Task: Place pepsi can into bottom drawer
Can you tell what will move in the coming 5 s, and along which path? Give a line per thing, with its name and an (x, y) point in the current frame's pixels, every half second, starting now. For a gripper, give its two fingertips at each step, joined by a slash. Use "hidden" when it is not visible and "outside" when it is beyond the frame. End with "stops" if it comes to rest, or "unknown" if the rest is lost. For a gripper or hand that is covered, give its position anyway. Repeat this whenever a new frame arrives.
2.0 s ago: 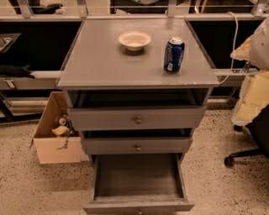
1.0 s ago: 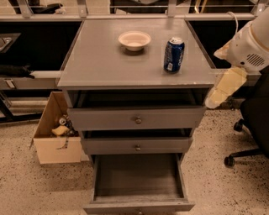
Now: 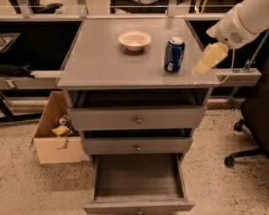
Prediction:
blue pepsi can: (174, 55) (174, 55) (174, 55) (174, 55) (173, 54) (173, 53) (169, 49) (165, 54) (162, 63) (163, 88) (163, 113)
robot gripper: (194, 73)/(207, 32) (185, 65)/(198, 32) (176, 57)/(190, 31) (169, 52)/(183, 32) (167, 51)/(179, 34) (166, 51)/(176, 37) (163, 47)/(171, 34) (159, 53)/(167, 37) (156, 63)/(164, 43) (157, 89)/(162, 69) (159, 116)/(160, 94)

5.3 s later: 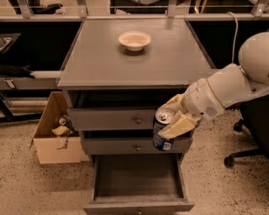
blue pepsi can: (164, 129) (161, 142) (159, 163) (154, 170) (153, 170) (148, 174) (143, 178) (139, 180) (137, 180) (135, 180) (130, 182)
robot gripper: (160, 134)/(159, 111) (157, 147)/(156, 125) (155, 168)/(154, 147) (150, 175)/(151, 156) (148, 175)/(150, 156) (144, 178)/(147, 161) (138, 181)/(143, 166) (134, 183)/(139, 169) (132, 183)/(137, 169) (130, 183)/(134, 169) (126, 186)/(128, 172)

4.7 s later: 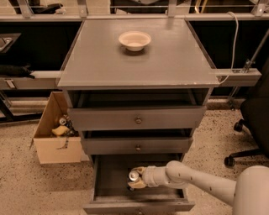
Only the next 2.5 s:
blue pepsi can: (133, 180) (129, 182) (127, 184) (125, 183) (123, 183) (122, 183)
robot gripper: (128, 184)/(132, 170) (124, 187)/(127, 173) (122, 189)/(124, 174) (121, 187)/(123, 174) (121, 189)/(123, 172) (121, 191)/(124, 170)

